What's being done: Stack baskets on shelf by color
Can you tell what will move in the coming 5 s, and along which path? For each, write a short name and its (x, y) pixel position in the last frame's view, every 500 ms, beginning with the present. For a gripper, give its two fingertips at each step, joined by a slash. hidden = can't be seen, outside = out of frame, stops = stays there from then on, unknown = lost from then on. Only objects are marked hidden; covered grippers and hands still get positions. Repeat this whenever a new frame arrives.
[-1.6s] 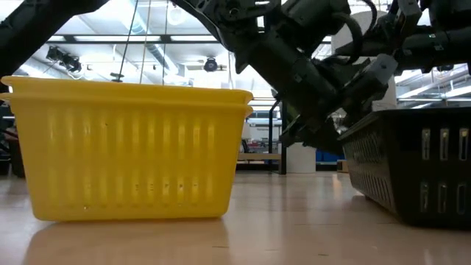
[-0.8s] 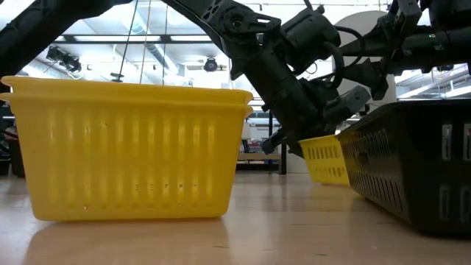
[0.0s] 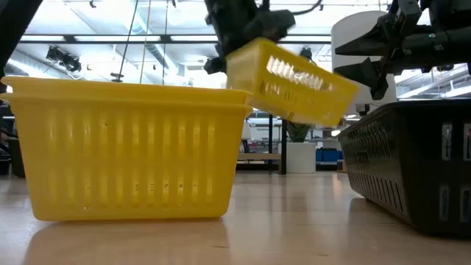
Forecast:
yellow plastic basket: (291, 83) (219, 57) (159, 36) (132, 50) (96, 86) (99, 121) (99, 121) (100, 122) (102, 126) (154, 142) (185, 148)
yellow plastic basket: (127, 141) (127, 141) (127, 141) (118, 142) (101, 142) (99, 140) (99, 140) (100, 140) (102, 141) (154, 150) (185, 153)
yellow plastic basket: (128, 157) (128, 157) (128, 157) (119, 157) (101, 158) (99, 158) (99, 158) (100, 158) (102, 158) (154, 159) (185, 159)
robot's left gripper: (261, 105)/(261, 105) (200, 46)/(200, 46) (221, 37)/(221, 37) (219, 59)/(218, 59) (206, 85)/(199, 86) (242, 87)/(199, 92) (208, 111)/(198, 98) (187, 133)/(177, 127) (179, 159)/(172, 159) (193, 154)/(191, 156) (199, 144)/(197, 151)

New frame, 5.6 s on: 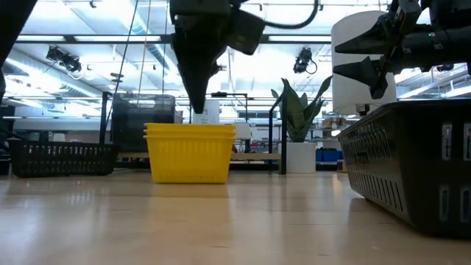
yellow plastic basket: (190, 148) (190, 148) (193, 145) (202, 130) (211, 116) (205, 123) (198, 131) stops
yellow plastic basket: (190, 153) (190, 153) (193, 150) (203, 135) (212, 119) (205, 127) (198, 134) stops
yellow plastic basket: (190, 159) (190, 159) (193, 156) (203, 140) (212, 124) (205, 130) (198, 137) stops
robot's left gripper: (198, 114)/(198, 110) (195, 152)/(196, 155) (194, 163)/(194, 163) (206, 127)/(206, 127) (214, 123)/(214, 123) (211, 128)/(211, 129) (197, 139)/(197, 140) (204, 123)/(203, 128) (209, 114)/(206, 113) (175, 110)/(168, 108) (112, 127)/(106, 127)

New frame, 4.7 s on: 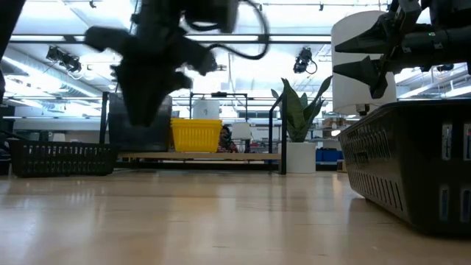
black plastic basket: (63, 158) (63, 158) (77, 159) (117, 156) (150, 155) (152, 160) stops
robot's left gripper: (145, 127)/(135, 126) (89, 132)/(86, 134) (57, 152)/(52, 158) (118, 146)/(116, 145) (162, 120)/(159, 119) (210, 112)/(210, 109) (262, 113)/(266, 109) (336, 92)/(349, 82) (362, 70)/(347, 79) (370, 102)/(335, 122) (368, 148)/(334, 165)

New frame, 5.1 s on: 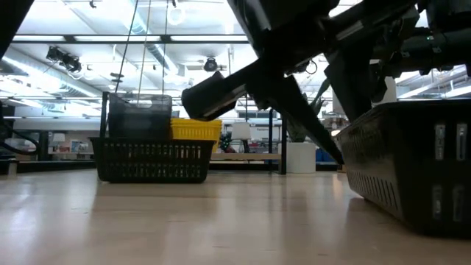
black plastic basket: (421, 166) (392, 136) (271, 89) (190, 95) (163, 111) (155, 133) (159, 155) stops
robot's left gripper: (369, 147)/(339, 162) (332, 141)/(330, 142) (225, 89)/(224, 89) (174, 83)/(173, 84) (150, 105)/(149, 106) (157, 113)/(155, 116) (195, 122)/(194, 126) (358, 104)/(362, 104) outside outside outside

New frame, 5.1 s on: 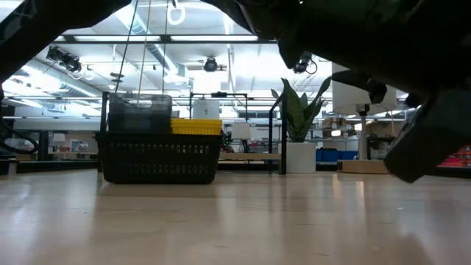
black plastic basket: hidden hidden hidden hidden (438, 130) (358, 119) (284, 64) (257, 53) (229, 79) (200, 110) (170, 142)
robot's left gripper: outside outside outside outside (397, 97)/(397, 98) (310, 88)/(310, 89) (239, 39)/(239, 39) (229, 17)/(229, 17) (173, 49)/(172, 50) (132, 79)/(132, 79) (136, 110)/(134, 112)

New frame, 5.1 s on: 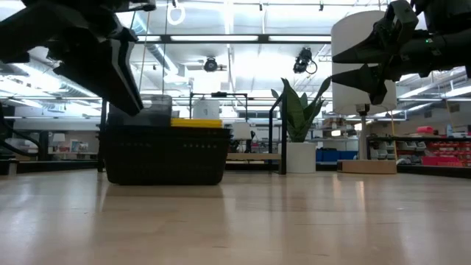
black plastic basket: (164, 161) (164, 161) (164, 161) (164, 161) (194, 162) (207, 162) (207, 162) (207, 162) (207, 162) (199, 162) (201, 150)
black plastic basket: (164, 155) (164, 155) (164, 155) (164, 155) (194, 155) (207, 155) (207, 155) (207, 155) (207, 155) (199, 155) (201, 144)
black plastic basket: (164, 149) (164, 149) (164, 149) (164, 149) (194, 148) (207, 147) (207, 147) (207, 147) (207, 147) (199, 148) (201, 137)
robot's left gripper: (140, 109)/(137, 112) (176, 104)/(179, 102) (206, 118)/(209, 121) (183, 148)/(177, 154) (167, 152)/(160, 155) (191, 110)/(175, 113) (255, 69)/(266, 48) (252, 108)/(271, 100) (243, 125)/(262, 120) (216, 154)/(222, 157) (204, 146)/(204, 147)

